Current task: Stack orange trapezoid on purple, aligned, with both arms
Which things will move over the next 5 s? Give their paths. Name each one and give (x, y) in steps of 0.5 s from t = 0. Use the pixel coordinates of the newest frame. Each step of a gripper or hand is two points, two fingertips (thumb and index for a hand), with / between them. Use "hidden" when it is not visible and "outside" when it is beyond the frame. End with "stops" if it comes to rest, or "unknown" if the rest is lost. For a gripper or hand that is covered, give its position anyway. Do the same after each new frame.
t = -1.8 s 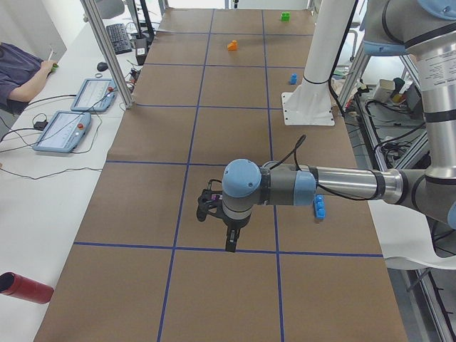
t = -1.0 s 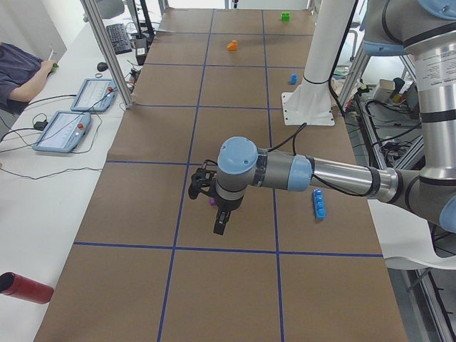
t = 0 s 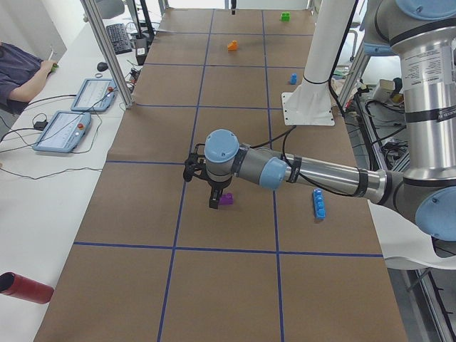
purple trapezoid block: (222, 199) (222, 199) (222, 199) (221, 196) (220, 192) (220, 178) (221, 145) (221, 112) (222, 101) (223, 104) (224, 106)
robot's left gripper: (214, 204)/(221, 181) (223, 207)/(226, 186) (222, 208)/(222, 189) (223, 208)/(223, 191) (224, 203)/(224, 196) (220, 182)/(220, 175) (214, 138)/(216, 133) (222, 107)/(223, 103) (226, 104)/(227, 100) (227, 107)/(228, 104) (227, 110)/(228, 104)

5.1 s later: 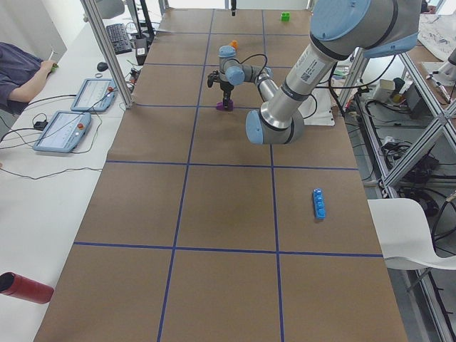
orange trapezoid block: (232, 46) (232, 46) (232, 46) (232, 46) (232, 46) (232, 46) (232, 46) (231, 46) (229, 54) (227, 67) (225, 80)
green-handled reacher tool: (52, 61) (52, 61) (51, 61) (48, 57) (45, 53) (43, 52) (45, 58) (46, 63) (46, 66) stops
human hand (farther from the camera) on the right: outside outside outside outside outside (36, 59)/(44, 61) (41, 70)/(48, 70) (46, 80)/(53, 78) (47, 83)/(53, 81) (45, 82)/(51, 81) (44, 81)/(49, 81)
robot's left gripper: (227, 110)/(228, 104) (224, 106)/(227, 96) (221, 115)/(227, 104) (212, 135)/(225, 124) (212, 139)/(225, 127) (212, 138)/(225, 127) (212, 139)/(224, 127) (214, 143)/(225, 130) (204, 165)/(215, 151) (206, 192)/(217, 173) (212, 208)/(223, 188)
robot's right gripper: (234, 19)/(234, 14) (235, 19)/(234, 14) (235, 25)/(234, 19) (234, 38)/(233, 32) (234, 46)/(233, 40) (235, 49)/(234, 43) (235, 50)/(235, 47) (235, 49)/(234, 46) (229, 50)/(230, 48) (225, 60)/(226, 58) (226, 79)/(228, 77)

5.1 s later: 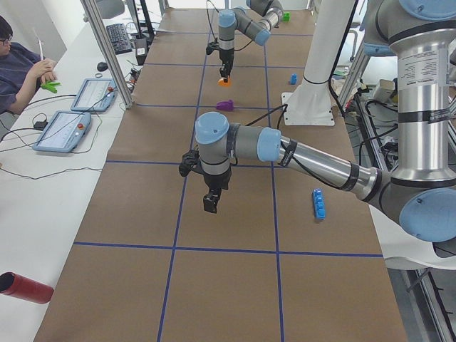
orange trapezoid block: (224, 82) (226, 88) (227, 95) (227, 97) stops
robot's left gripper: (213, 210)/(224, 189) (220, 216)/(230, 194) (221, 215)/(231, 193) (221, 215)/(230, 193) (221, 216)/(230, 193) (221, 216)/(230, 193) (221, 216)/(230, 193) (221, 216)/(230, 194) (221, 216)/(230, 194) (226, 225)/(234, 202) (222, 239)/(231, 215)
robot's right gripper: (226, 82)/(228, 79) (226, 94)/(228, 91) (228, 97)/(230, 94) (229, 98)/(231, 95) (229, 99)/(231, 95) (229, 100)/(231, 96) (230, 101)/(232, 98) (231, 103)/(233, 99) (227, 103)/(233, 94) (218, 95)/(224, 86) (210, 70)/(214, 62)

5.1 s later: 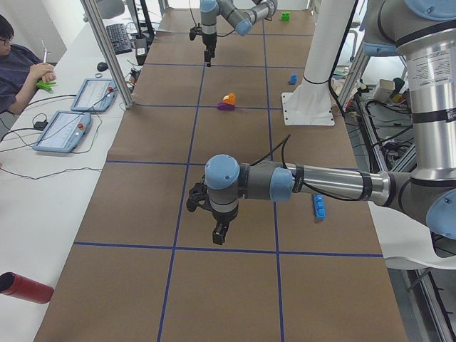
robot's left gripper: (222, 240)/(231, 216) (221, 246)/(229, 220) (222, 246)/(229, 220) (225, 249)/(231, 222) stops
robot's right gripper: (209, 67)/(213, 58) (209, 35)/(209, 28) (219, 13)/(217, 6) (234, 8)/(232, 2) stops

